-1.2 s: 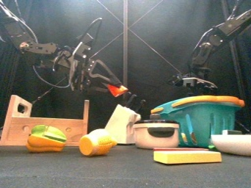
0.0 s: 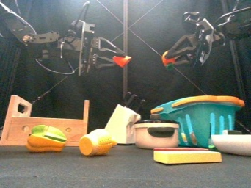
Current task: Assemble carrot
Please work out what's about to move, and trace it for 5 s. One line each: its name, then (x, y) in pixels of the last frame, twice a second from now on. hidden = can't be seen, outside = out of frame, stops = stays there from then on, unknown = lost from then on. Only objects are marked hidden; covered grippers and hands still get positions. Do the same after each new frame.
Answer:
orange carrot tip piece: (122, 60) (124, 53) (122, 54) (120, 67) (123, 75) (123, 74) (123, 74) (122, 74) (122, 76) stops
orange carrot top with green stem: (169, 59) (157, 67) (153, 72) (152, 80) (143, 81) (138, 80) (137, 80) (137, 80) (136, 80) (134, 79) (134, 79)
robot's left gripper: (114, 56) (116, 47) (114, 47) (109, 61) (114, 74) (115, 72) (115, 72) (114, 73) (115, 75) stops
robot's right gripper: (174, 58) (161, 61) (156, 65) (157, 77) (147, 78) (140, 78) (142, 80) (139, 77) (137, 76) stops

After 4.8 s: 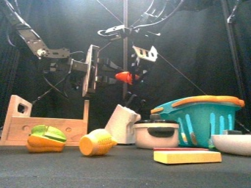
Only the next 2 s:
robot's left gripper: (115, 76) (116, 77) (116, 78) (119, 77) (121, 77)

